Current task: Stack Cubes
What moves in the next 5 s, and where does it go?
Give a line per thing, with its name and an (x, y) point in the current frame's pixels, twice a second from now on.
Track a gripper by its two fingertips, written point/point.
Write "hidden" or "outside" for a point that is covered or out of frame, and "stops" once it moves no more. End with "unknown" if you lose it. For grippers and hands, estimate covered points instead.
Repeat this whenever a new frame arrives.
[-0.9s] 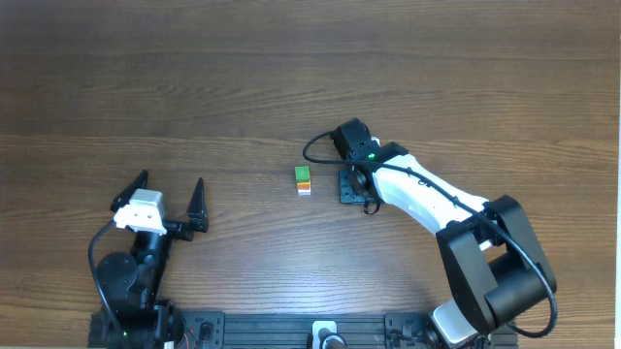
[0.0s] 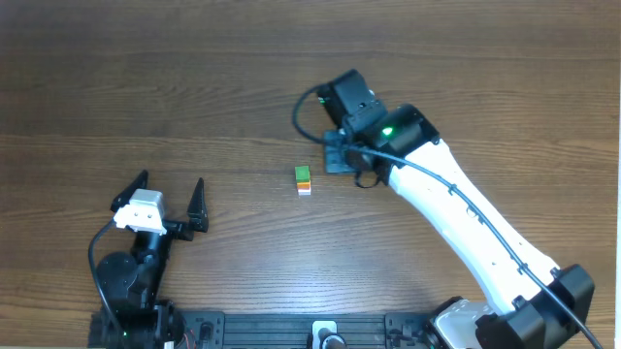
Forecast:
robot's right gripper: (343, 157)/(350, 157) (304, 168)/(311, 168) (295, 174)/(301, 174) (298, 175)/(304, 174) (299, 175)/(305, 175) (300, 175)/(306, 174) (285, 176)/(321, 173) (287, 158)/(333, 154) (392, 108)/(446, 114) (443, 170)/(496, 181) (424, 183)/(476, 184)

